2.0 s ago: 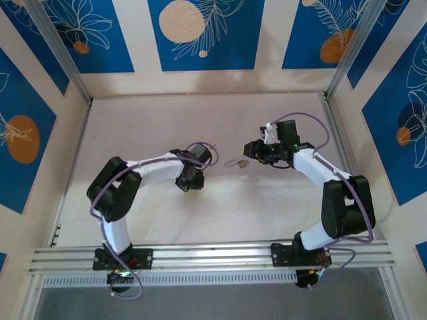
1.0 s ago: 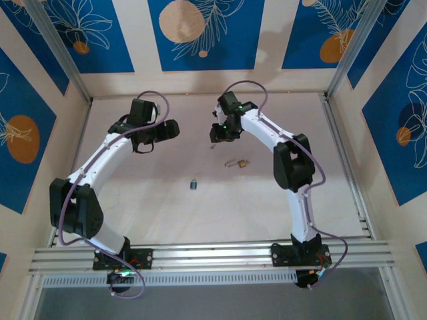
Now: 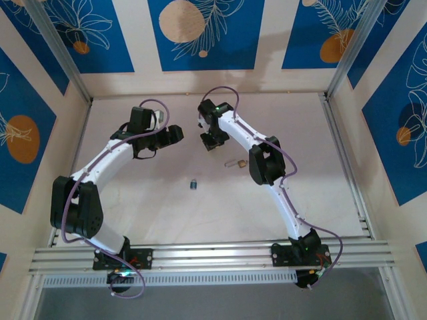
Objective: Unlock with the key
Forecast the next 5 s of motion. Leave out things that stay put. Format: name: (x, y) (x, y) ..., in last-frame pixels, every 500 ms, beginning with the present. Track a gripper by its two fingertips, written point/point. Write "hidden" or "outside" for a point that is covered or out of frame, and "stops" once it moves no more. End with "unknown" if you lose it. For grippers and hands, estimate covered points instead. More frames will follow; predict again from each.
small silver key: hidden hidden hidden hidden hidden (219, 158) (216, 161) (211, 165) (207, 168) stops
robot's left gripper: (166, 141)/(181, 135) (166, 141)/(181, 135) (166, 142)/(181, 136) (172, 144)/(185, 139) (191, 152)/(204, 158) (210, 156)/(219, 168) (216, 156)/(222, 166) (211, 154)/(215, 158) (179, 139)/(187, 141) (177, 150)/(187, 152) (178, 152)/(188, 154)
robot's right gripper: (211, 148)/(214, 147) (212, 145)/(212, 145) (211, 147)/(211, 147) (215, 153)/(216, 153) (222, 152)/(223, 152) (222, 154)/(222, 154) (220, 156)/(220, 155) (224, 154)/(225, 154) (209, 165)/(214, 162) (208, 163)/(213, 161) (207, 166)/(212, 164)

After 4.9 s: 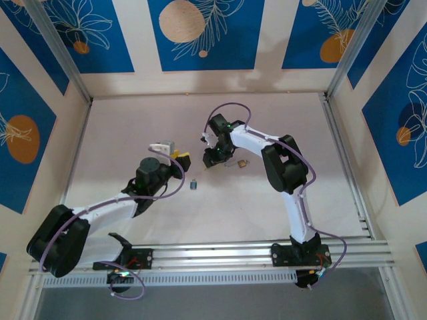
small silver key: (207, 168) (207, 167) (211, 160) hidden hidden hidden (218, 157) stops
robot's left gripper: (178, 152)/(188, 153) (179, 152)/(188, 154) (179, 152)/(189, 155) (198, 159)/(207, 166) (213, 154)/(220, 164) (217, 157)/(223, 164) (217, 157)/(219, 159) (218, 158)/(218, 158) (218, 158)/(218, 158) (218, 158)/(218, 158) (217, 153)/(217, 153)
robot's right gripper: (207, 166)/(212, 164) (209, 165)/(210, 165) (210, 157)/(211, 157) (214, 145)/(215, 144) (218, 149)/(219, 149) (217, 150)/(217, 150) (217, 152)/(217, 152) (217, 152)/(218, 152) (221, 149)/(221, 149) (220, 149)/(223, 148) (236, 143)/(243, 146)

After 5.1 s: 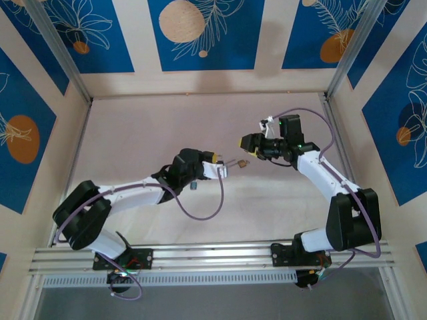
small silver key: (219, 156) (224, 157) (229, 157) (232, 157) (232, 157) (232, 157) (232, 157) (232, 157) (232, 156) (233, 154) (235, 154)
robot's left gripper: (215, 155)/(215, 155) (220, 157)/(220, 157) (228, 157)/(228, 157) (229, 156)/(229, 156) (229, 154)/(229, 154) (229, 155)/(229, 155) (229, 155)/(229, 155) (229, 155)/(229, 155) (229, 154)/(229, 154) (229, 151)/(228, 159) (214, 142)/(216, 153)
robot's right gripper: (238, 144)/(244, 148) (234, 148)/(239, 155) (237, 153)/(240, 160) (234, 152)/(235, 156) (235, 153)/(235, 155) (235, 156)/(235, 157) (235, 155)/(235, 156) (234, 153)/(234, 155) stops

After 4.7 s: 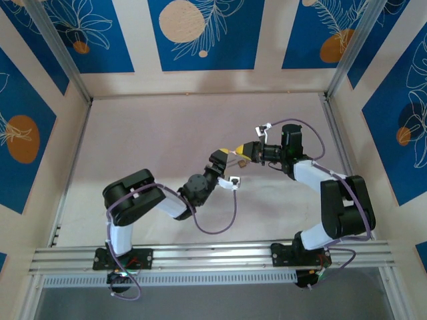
small silver key: (234, 153) (236, 154) (238, 156) (239, 158) stops
robot's left gripper: (227, 151)/(226, 160) (202, 136)/(208, 148) (174, 136)/(188, 144) (177, 180)/(189, 182) (186, 173)/(198, 177) (181, 175)/(192, 180) (178, 178)/(189, 183) (179, 180)/(189, 184) (182, 174)/(191, 178) (179, 180)/(188, 184) (180, 184)/(189, 188)
robot's right gripper: (236, 150)/(236, 151) (236, 152)/(236, 152) (241, 154)/(241, 154) (242, 158)/(242, 158) stops

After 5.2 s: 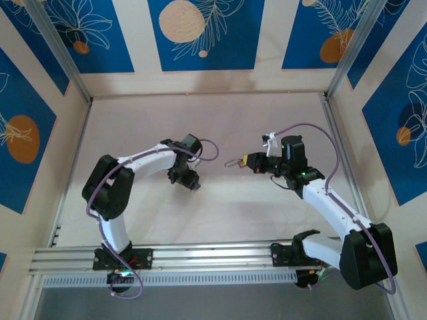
small silver key: (242, 159) (243, 160) (244, 160) (244, 160) (244, 161) (241, 162) (237, 163) (231, 164) (224, 169) stops
small blue padlock: (195, 187) (195, 187) (195, 187) (194, 186) (195, 185) hidden hidden (212, 171) hidden hidden hidden
robot's left gripper: (181, 181)/(192, 186) (194, 182)/(203, 188) (192, 185)/(200, 190) (192, 185)/(197, 189) (193, 185)/(196, 188) (200, 179)/(203, 182) (207, 170)/(210, 174) (210, 171)/(213, 175) stops
robot's right gripper: (245, 158)/(245, 158) (246, 158)/(247, 158) (247, 158)/(247, 158) (247, 159)/(247, 159) (247, 159)/(247, 159) (246, 161)/(246, 161) (240, 165)/(240, 165) (235, 162)/(235, 162) (226, 169)/(227, 169) stops

